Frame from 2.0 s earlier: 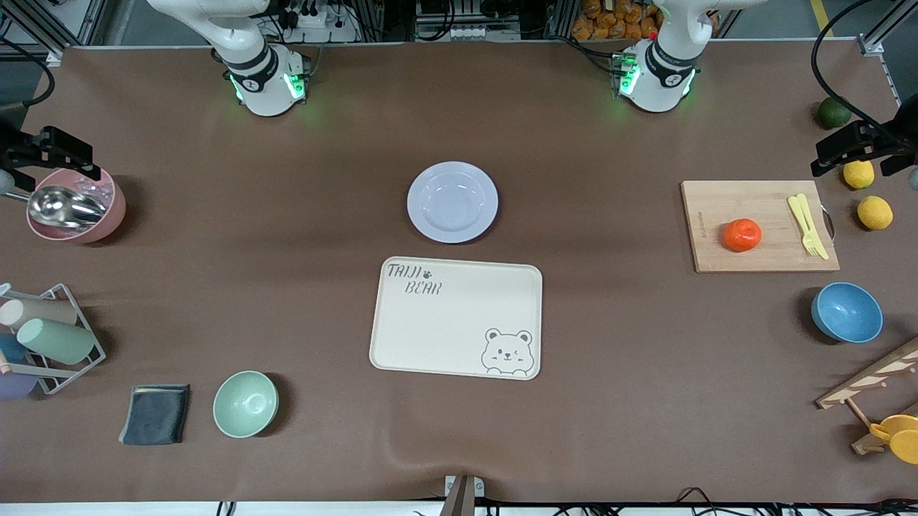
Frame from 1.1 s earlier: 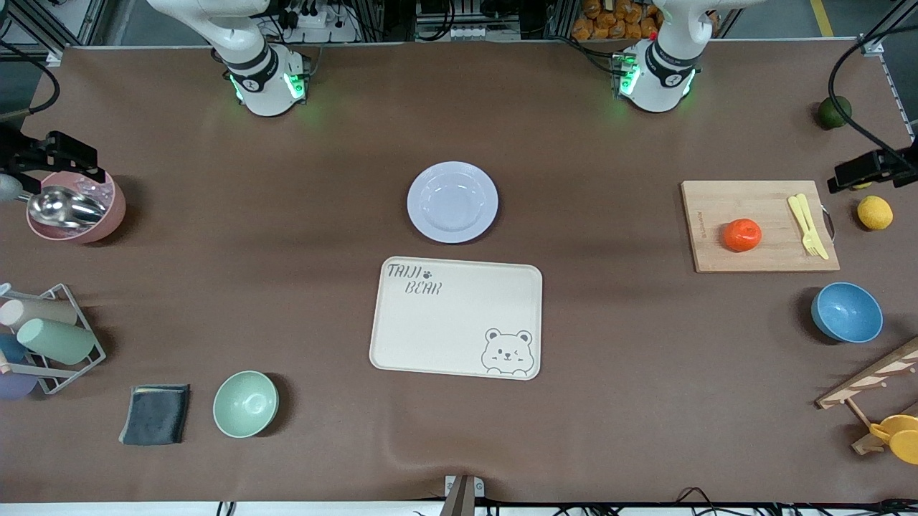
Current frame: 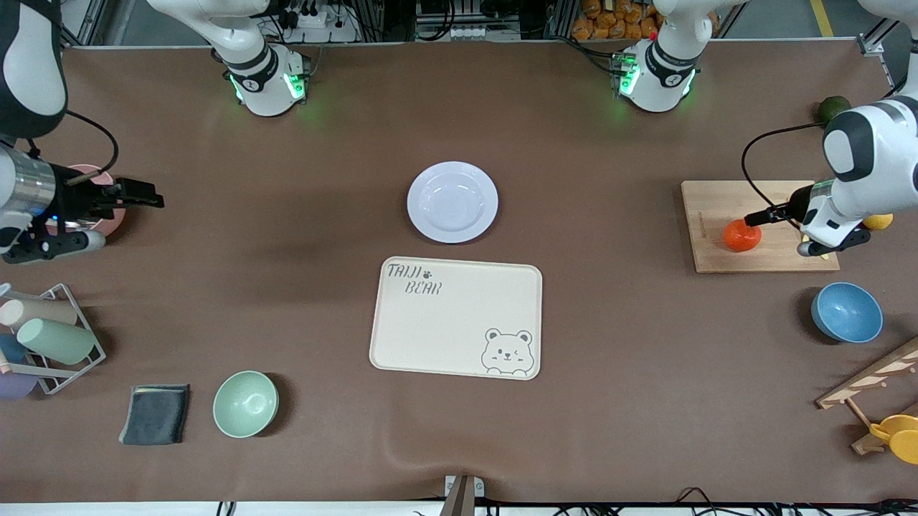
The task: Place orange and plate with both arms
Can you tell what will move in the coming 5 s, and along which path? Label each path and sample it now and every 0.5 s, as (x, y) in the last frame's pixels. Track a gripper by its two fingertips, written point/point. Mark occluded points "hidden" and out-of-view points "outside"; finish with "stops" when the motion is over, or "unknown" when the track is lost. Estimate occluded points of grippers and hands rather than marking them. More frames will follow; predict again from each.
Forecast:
orange: (742, 235) (742, 235) (742, 235) (740, 235) (739, 235) (730, 239) (707, 242) (620, 233) (544, 225) hidden hidden
robot's left gripper: (749, 221)/(784, 211) (737, 226)/(772, 216) (725, 231)/(759, 223) (724, 237)/(758, 229) (724, 241)/(757, 233) (724, 241)/(749, 235) (696, 251)/(726, 248) (593, 250)/(623, 244) (522, 231)/(551, 222) (486, 220)/(513, 210) (456, 203)/(482, 192)
robot's right gripper: (116, 213)/(162, 202) (151, 224)/(190, 214) (177, 230)/(211, 221) (200, 235)/(229, 228) (227, 241)/(253, 236) (239, 240)/(263, 237) (252, 234)/(274, 232) (284, 231)/(301, 230) (308, 232)/(323, 228) (338, 228)/(353, 224) (365, 227)/(379, 223)

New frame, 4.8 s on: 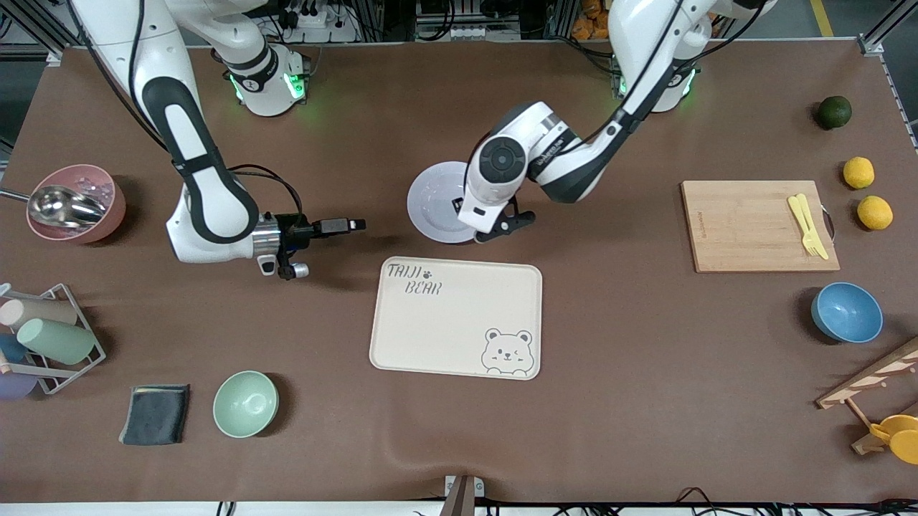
orange: hidden hidden hidden hidden (456, 193) (456, 193) (456, 193) (456, 193) (460, 197) (472, 206) (476, 211)
robot's left gripper: (468, 208)/(495, 197) (444, 201)/(468, 190) (443, 202)/(468, 189) (446, 208)/(479, 191) (526, 223)/(565, 201) (665, 227)/(711, 208) (741, 214)/(795, 203) (767, 204)/(825, 196) (779, 192)/(839, 185) stops
robot's right gripper: (352, 228)/(366, 224) (372, 228)/(386, 222) (370, 229)/(384, 224) (375, 229)/(388, 222) (384, 224)/(395, 217) (403, 219)/(413, 212) (408, 219)/(417, 212) (416, 214)/(425, 208) (422, 210)/(425, 208) (425, 209)/(426, 208) (430, 206)/(431, 205)

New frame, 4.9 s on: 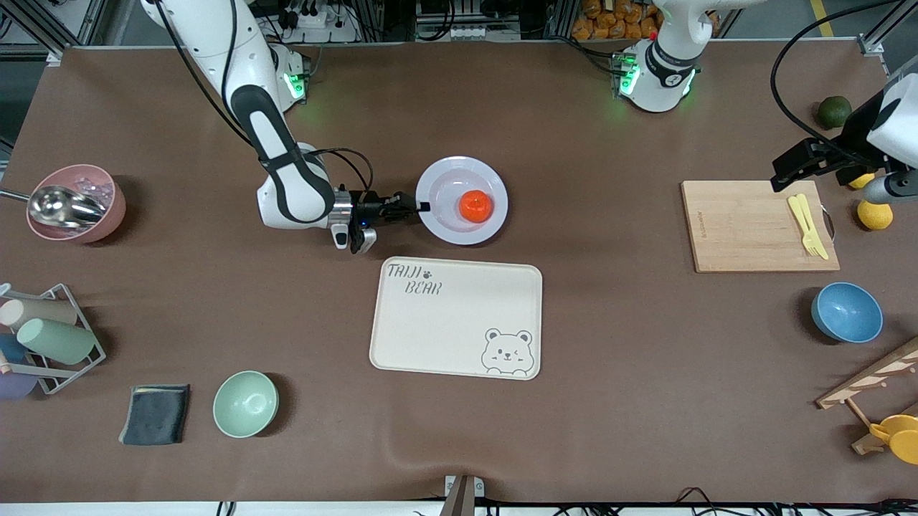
orange: (476, 206) (477, 228) (478, 250) (467, 290) (466, 313) stops
white plate: (462, 201) (463, 221) (463, 241) (453, 279) (453, 303) (455, 307) stops
robot's right gripper: (430, 206)/(431, 206) (428, 217)/(428, 216) (427, 242)/(428, 242) (416, 280)/(416, 280) (418, 300)/(419, 300) (424, 303)/(425, 303) (421, 305)/(427, 303) (417, 306)/(425, 304) (409, 307)/(418, 306) (405, 306)/(415, 307) (381, 299)/(393, 300)

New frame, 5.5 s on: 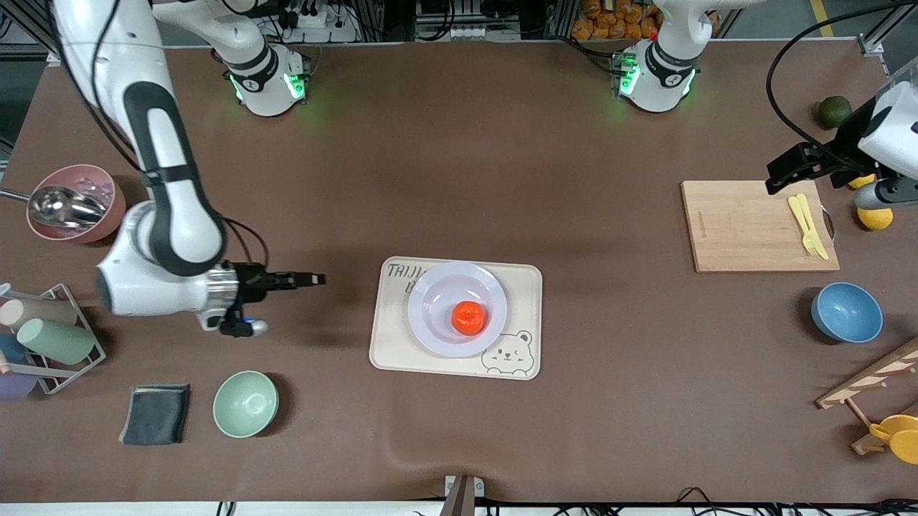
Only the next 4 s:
robot's left gripper: (771, 189)/(831, 183) (755, 181)/(814, 173) (754, 181)/(813, 173) (754, 179)/(814, 171) (756, 177)/(815, 169) stops
robot's right gripper: (312, 280)/(326, 279) (245, 269)/(266, 266) (161, 270)/(199, 264) (77, 256)/(121, 241) (50, 209)/(105, 198) (41, 190)/(101, 180) (40, 190)/(99, 180) (31, 192)/(92, 180) (29, 187)/(90, 177)

